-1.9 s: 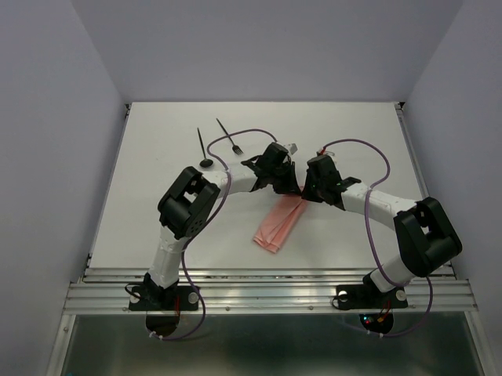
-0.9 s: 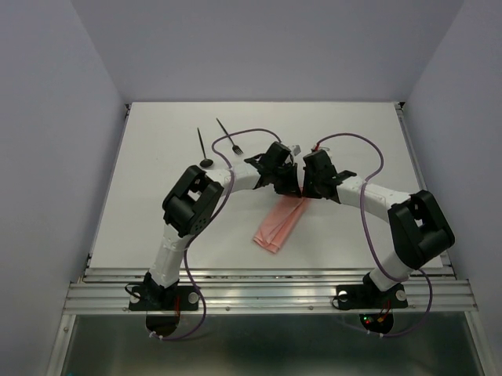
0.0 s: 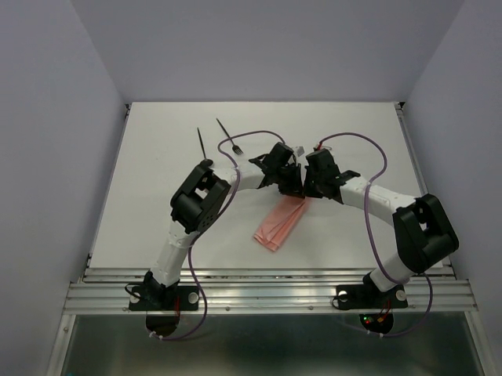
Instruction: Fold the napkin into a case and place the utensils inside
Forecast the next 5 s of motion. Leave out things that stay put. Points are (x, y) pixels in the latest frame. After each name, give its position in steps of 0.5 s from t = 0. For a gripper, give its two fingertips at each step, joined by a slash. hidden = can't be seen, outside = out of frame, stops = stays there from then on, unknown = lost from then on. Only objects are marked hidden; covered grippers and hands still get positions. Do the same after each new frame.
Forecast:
robot's left gripper: (305, 196)/(305, 196) (304, 196)/(304, 196) (299, 198)/(299, 198) (301, 199)/(301, 199) (301, 199)/(301, 199) (301, 199)/(301, 199) (302, 199)/(302, 199) (306, 199)/(306, 199) (303, 199)/(303, 199) (298, 196)/(298, 196) (294, 193)/(294, 193)

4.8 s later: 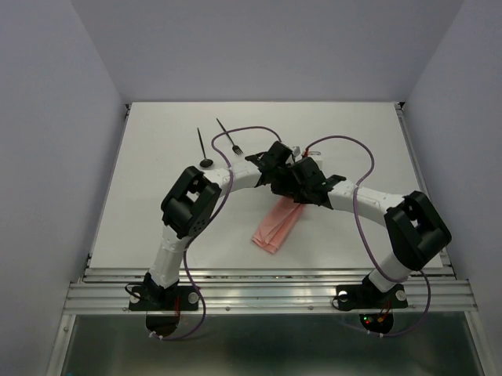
pink folded napkin: (281, 219) (281, 219) (281, 219) (281, 215) (284, 209) (286, 205) (287, 204) (288, 204) (290, 205) (293, 206) (295, 206)
robot's left gripper: (295, 197)/(295, 197) (287, 187)/(288, 187) (268, 196)/(269, 196) (264, 193)/(265, 193) (269, 207)/(278, 210) (274, 214)/(286, 222) (276, 214)/(282, 219) (280, 215)/(280, 215) (285, 217)/(285, 217) (289, 218)/(289, 218) (295, 217)/(295, 217)
robot's right gripper: (298, 196)/(307, 196) (297, 199)/(311, 201) (290, 220)/(296, 222) (293, 218)/(293, 218) (294, 209)/(294, 209) (296, 208)/(296, 208) (297, 206)/(297, 206) (295, 204)/(301, 206) (294, 212)/(299, 216) (295, 217)/(295, 217) (295, 217)/(295, 217)

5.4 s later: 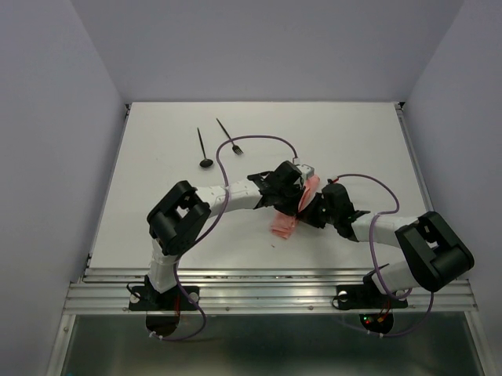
robot's left gripper: (297, 214)/(297, 214) (297, 217)/(297, 217) (296, 216)/(296, 216) (297, 217)/(297, 217) (297, 217)/(297, 217) (300, 218)/(300, 218) (293, 215)/(305, 221) (291, 219)/(292, 219) (291, 231)/(291, 231) stops
robot's right gripper: (295, 217)/(295, 217) (295, 217)/(295, 217) (296, 210)/(303, 215) (297, 209)/(305, 216) (295, 207)/(301, 214) (296, 209)/(299, 212) (297, 211)/(297, 211) (297, 211)/(297, 211) (295, 209)/(298, 212) (298, 219)/(301, 221) (298, 222)/(298, 222)

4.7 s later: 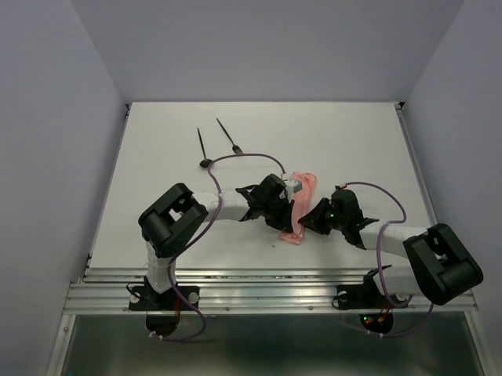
robot's left gripper: (292, 230)/(292, 230) (292, 223)/(292, 223) (296, 181)/(296, 181) (297, 181)/(297, 181) (302, 186)/(302, 186) (303, 187)/(303, 187) (306, 187)/(306, 187) (307, 189)/(307, 189) (308, 190)/(308, 190) (310, 192)/(310, 192) (312, 193)/(312, 193)
robot's right gripper: (297, 221)/(299, 223) (298, 222)/(298, 222) (297, 222)/(297, 222) (296, 221)/(296, 221) (296, 221)/(296, 221) (307, 208)/(317, 215) (309, 196)/(318, 203) (306, 192)/(315, 199) (320, 180)/(320, 180) (314, 183)/(314, 183) (312, 184)/(312, 184)

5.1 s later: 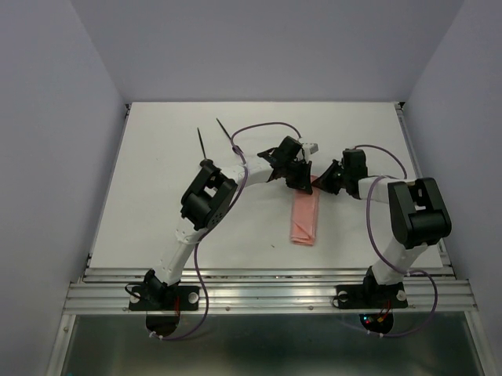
pink folded napkin: (305, 210) (306, 208) (306, 207) (306, 207) (306, 209) (307, 210) (305, 209) (301, 206) (311, 210) (325, 215) (332, 215)
robot's left gripper: (311, 193)/(311, 193) (302, 186)/(308, 188) (301, 186)/(307, 188) (307, 201)/(324, 207) (312, 202)/(322, 207) (311, 205)/(320, 209) (315, 206)/(315, 206) (311, 205)/(311, 205) (326, 205)/(326, 205) (344, 210)/(344, 210) (337, 207)/(337, 207)
robot's right gripper: (313, 183)/(313, 183) (315, 181)/(315, 181) (328, 165)/(333, 170) (337, 199)/(346, 207) (336, 200)/(345, 208) (336, 200)/(345, 208) (336, 200)/(345, 208) (337, 199)/(345, 207) (348, 184)/(358, 193) (362, 172)/(373, 182) (361, 175)/(372, 185)

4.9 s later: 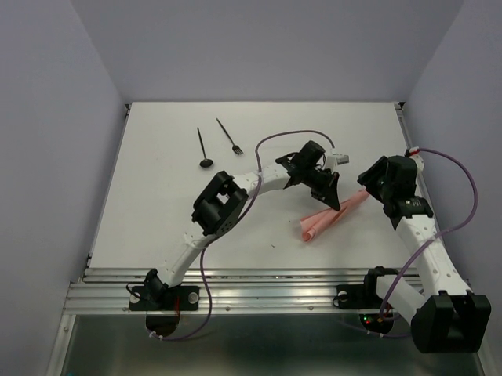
pink folded napkin: (333, 215) (329, 215) (322, 211) (318, 208) (316, 206) (315, 204) (314, 201) (312, 197) (312, 197) stops
robot's left gripper: (339, 209)/(339, 209) (334, 207)/(334, 207) (325, 202)/(326, 202) (309, 197)/(316, 198) (300, 189)/(302, 189) (295, 210)/(295, 210) (293, 211)/(293, 211) (292, 207)/(292, 207) (286, 185)/(286, 185) (268, 175)/(268, 175) (223, 133)/(237, 129)
robot's right gripper: (362, 175)/(373, 184) (360, 178)/(371, 187) (353, 185)/(363, 194) (341, 195)/(347, 199) (337, 190)/(338, 190) (335, 190)/(336, 190) (328, 199)/(328, 200) (325, 182)/(326, 182) (303, 206)/(303, 206) (299, 210)/(300, 210) (312, 176)/(316, 177)

